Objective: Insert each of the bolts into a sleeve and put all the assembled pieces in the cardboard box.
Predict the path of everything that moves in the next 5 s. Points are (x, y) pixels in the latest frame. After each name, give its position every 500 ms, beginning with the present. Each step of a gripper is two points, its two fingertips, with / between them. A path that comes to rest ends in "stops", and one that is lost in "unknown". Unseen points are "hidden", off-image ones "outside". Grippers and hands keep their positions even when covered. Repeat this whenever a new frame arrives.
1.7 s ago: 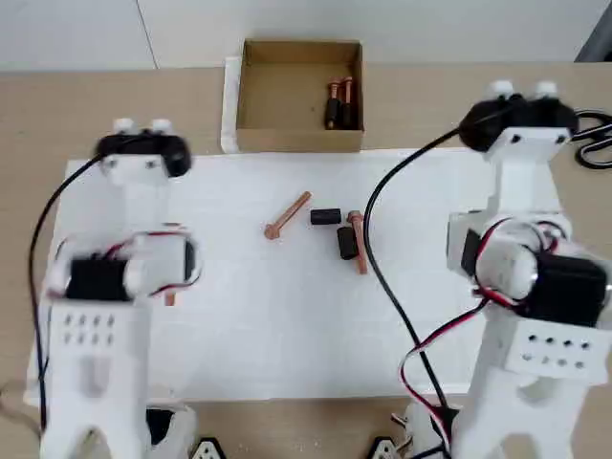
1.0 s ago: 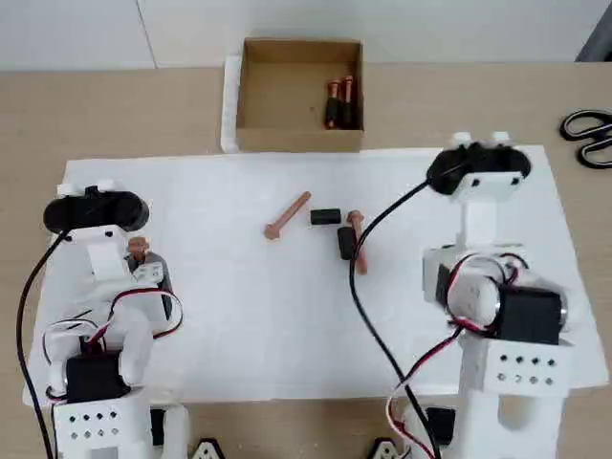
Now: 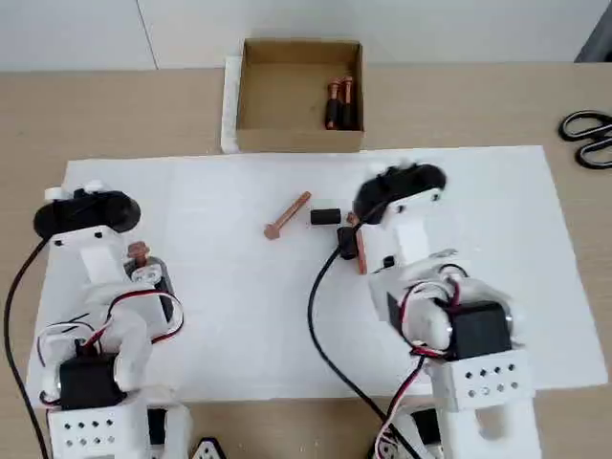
copper bolt: (142, 274) (153, 268) (164, 261) (172, 255) (174, 251) (175, 241) (213, 231) (253, 223) (267, 227) (274, 235) (278, 241)
black sleeve: hidden hidden hidden (300, 245) (314, 253) (325, 264) (313, 274) (301, 282) stops
left gripper: (134, 261)/(148, 258) (144, 255)/(159, 252) (154, 249)/(169, 246) (162, 244)/(178, 240) (164, 241)/(180, 237) (165, 230)/(182, 226) (203, 218)/(221, 214) (244, 209)/(262, 205) (259, 214)/(277, 211) (267, 223)/(285, 221) (271, 230)/(290, 228)
right gripper: (385, 277)/(406, 271) (352, 268)/(372, 259) (319, 259)/(338, 248) (295, 253)/(313, 241) (305, 260)/(325, 248) (314, 268)/(334, 257) (300, 276)/(322, 265) (286, 283)/(310, 273) stops

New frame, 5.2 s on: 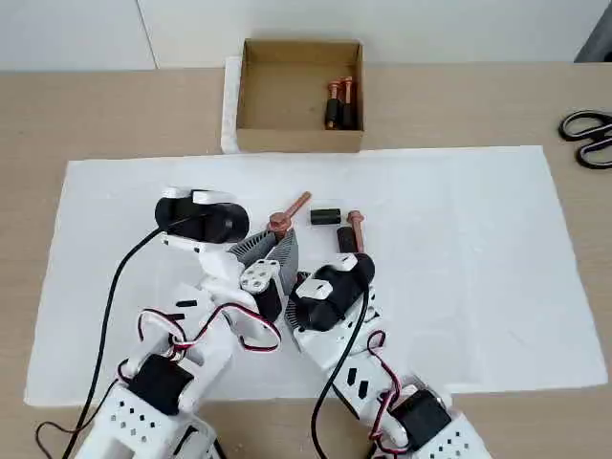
copper bolt: (279, 243) (277, 248) (276, 255) (279, 258) (280, 264) (282, 275) (287, 281) (310, 276) (339, 269) (341, 196) (336, 106)
black sleeve: (299, 286) (298, 287) (297, 287) (297, 288) (296, 288) (292, 289) (291, 289) (313, 282) (340, 274) hidden hidden
left gripper: (273, 232)/(291, 229) (271, 237)/(290, 235) (268, 243)/(287, 241) (271, 247)/(290, 245) (273, 252)/(291, 250) (275, 264)/(294, 263) (273, 268)/(302, 273) (212, 264)/(244, 263) (136, 260)/(170, 249) (105, 268)/(142, 257) (85, 278)/(125, 272)
right gripper: (286, 288)/(309, 276) (285, 289)/(308, 277) (284, 289)/(307, 277) (284, 290)/(307, 278) (283, 290)/(306, 278) (282, 290)/(305, 279) (282, 291)/(305, 279) (302, 280)/(326, 272) (328, 267)/(352, 262) (330, 198)/(352, 193) (327, 115)/(346, 109)

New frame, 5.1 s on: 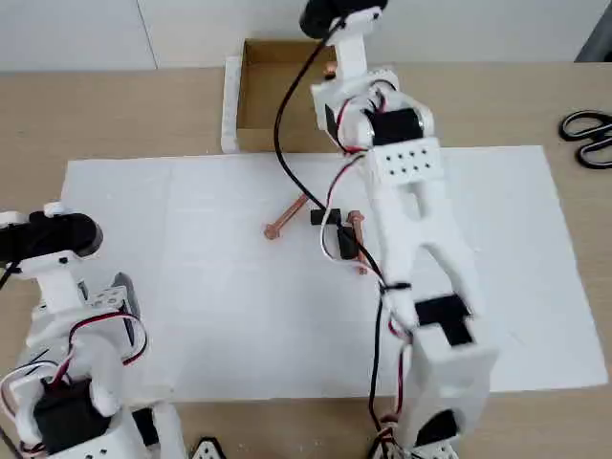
copper bolt: (336, 88) (319, 72) (313, 103) hidden hidden (307, 110) stops
right gripper: (326, 99)/(345, 93) (312, 84)/(330, 78) (306, 114)/(323, 108) (302, 95)/(339, 81) (317, 99)/(353, 88) (349, 119)/(382, 113) (369, 148)/(401, 144) (344, 204)/(374, 200) (318, 240)/(349, 231) (324, 249)/(354, 239) (328, 248)/(347, 241)

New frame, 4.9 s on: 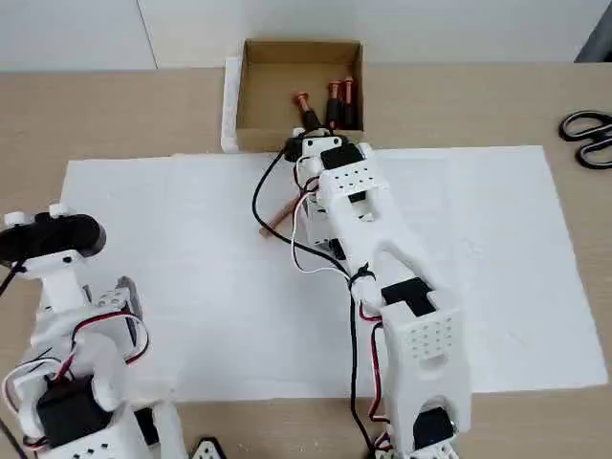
copper bolt: hidden hidden (354, 247) (354, 247) (354, 247) (354, 247) (354, 247) (355, 243) (356, 225) (359, 193) (337, 145)
black sleeve: (339, 246) (336, 238) (378, 210) (445, 214) (464, 224) (484, 234) (484, 234) (484, 234) (484, 234) (491, 227) hidden
white paper sheet: (305, 271) (293, 269) stops
left gripper: (85, 284)/(124, 277) (85, 283)/(125, 277) (106, 269)/(145, 265) (197, 222)/(231, 226) (265, 221)/(297, 227) (334, 221)/(363, 228) (343, 227)/(364, 231) (351, 228)/(365, 231) (354, 209)/(368, 213) (359, 175)/(372, 179) (339, 125)/(354, 130)
right gripper: (330, 248)/(350, 241) (327, 240)/(346, 235) (369, 208)/(389, 206) (435, 209)/(455, 211) (455, 219)/(475, 222) (474, 229)/(495, 232) (474, 229)/(495, 232) (474, 229)/(495, 232) (474, 229)/(495, 232) (481, 220)/(503, 225) (464, 210)/(492, 212)

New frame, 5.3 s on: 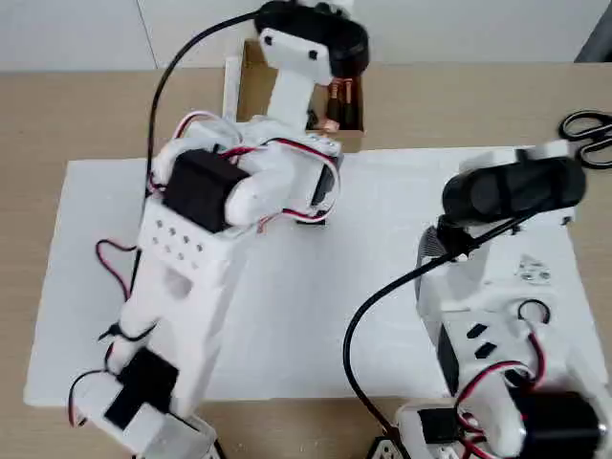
copper bolt: (318, 157) (293, 162) (271, 167) (261, 173) (255, 181) (291, 184) (320, 184) (334, 193) (348, 206) (347, 211) (346, 211)
black sleeve: (453, 235) (411, 241) (376, 246) (375, 252) (370, 258) (346, 257) stops
left gripper: (319, 137)/(335, 142) (292, 142)/(308, 146) (269, 148)/(285, 151) (256, 157)/(273, 161) (249, 168)/(266, 170) (286, 169)/(303, 172) (317, 165)/(334, 169) (330, 175)/(347, 181) (345, 189)/(362, 195) (344, 196)/(361, 202) (342, 195)/(359, 200)
right gripper: (432, 228)/(467, 226) (393, 235)/(424, 232) (362, 242)/(389, 237) (361, 250)/(387, 243) (355, 258)/(382, 249) (331, 255)/(359, 248) (331, 251)/(359, 246) (332, 252)/(360, 246) stops

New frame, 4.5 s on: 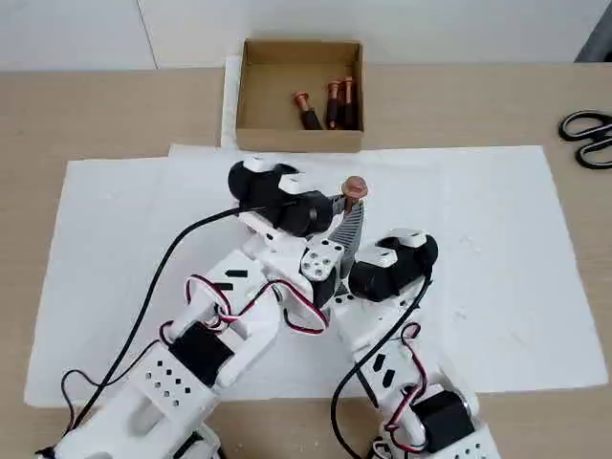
copper bolt: (347, 211) (346, 211) (344, 224) (341, 239) (338, 248) (342, 258) (357, 256) (390, 230) (358, 105) (325, 77) (301, 79)
black sleeve: (346, 259) (349, 258) (348, 258) (346, 259) (342, 260) (342, 263) (357, 259) (391, 233) (359, 109) (326, 81) (302, 83)
left gripper: (344, 196)/(361, 202) (342, 195)/(359, 200) (339, 211)/(356, 216) (336, 228)/(352, 232) (333, 237)/(348, 242) (320, 240)/(351, 256) (164, 210)/(210, 216) (76, 234)/(126, 229) (74, 257)/(124, 250) (76, 263)/(125, 255) (76, 265)/(124, 257)
right gripper: (331, 257)/(359, 250) (333, 256)/(361, 248) (333, 256)/(361, 248) (331, 257)/(359, 249) (329, 258)/(357, 251) (327, 256)/(357, 250) (341, 249)/(370, 246) (376, 219)/(405, 220) (344, 106)/(373, 102) (312, 79)/(338, 75) (290, 79)/(313, 76)

